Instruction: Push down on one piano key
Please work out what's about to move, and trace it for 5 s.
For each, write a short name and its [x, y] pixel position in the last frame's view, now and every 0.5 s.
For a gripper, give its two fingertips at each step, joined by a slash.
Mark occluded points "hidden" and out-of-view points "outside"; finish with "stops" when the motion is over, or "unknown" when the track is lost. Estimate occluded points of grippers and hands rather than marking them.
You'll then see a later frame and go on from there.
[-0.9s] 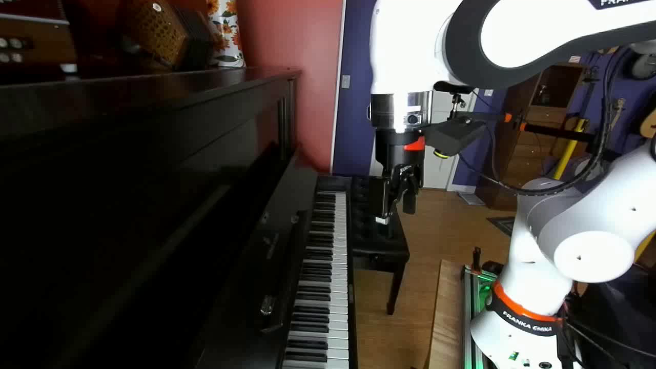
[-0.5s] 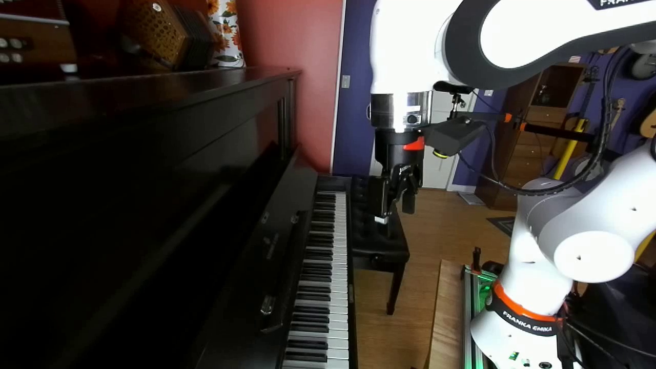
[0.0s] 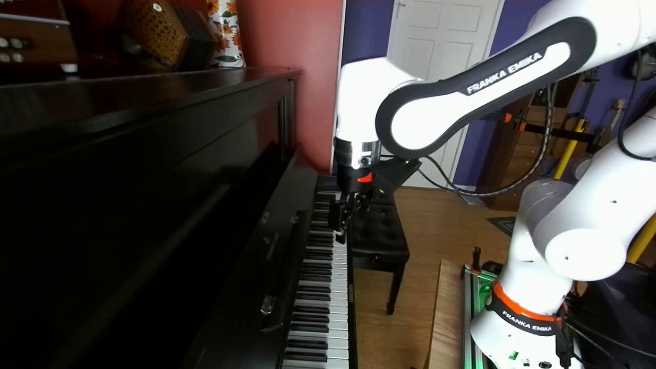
gripper: [361, 222]/[342, 241] [349, 239]/[332, 257] [349, 236]/[335, 256] [351, 240]/[347, 262] [349, 249]/[349, 270] [349, 249]/[349, 270] [347, 257]/[347, 272] [348, 267]/[348, 269] stops

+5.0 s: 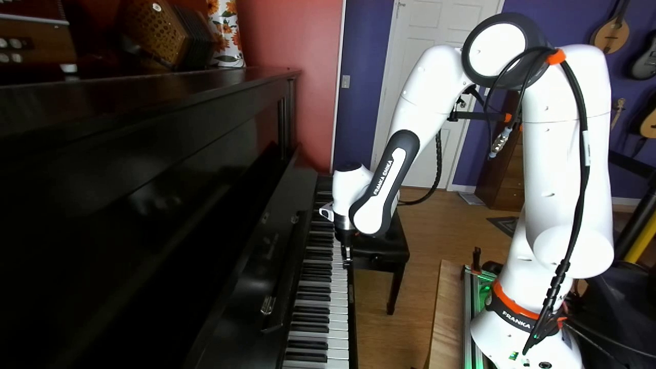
gripper: [345, 269]/[345, 269] [345, 268]/[345, 268] [344, 269]/[344, 269] [345, 270]/[345, 270] [345, 270]/[345, 271] [345, 270]/[345, 270] [342, 265]/[342, 266] [337, 252]/[338, 259] [333, 232]/[335, 250] [340, 217]/[342, 237] [348, 205]/[348, 226]

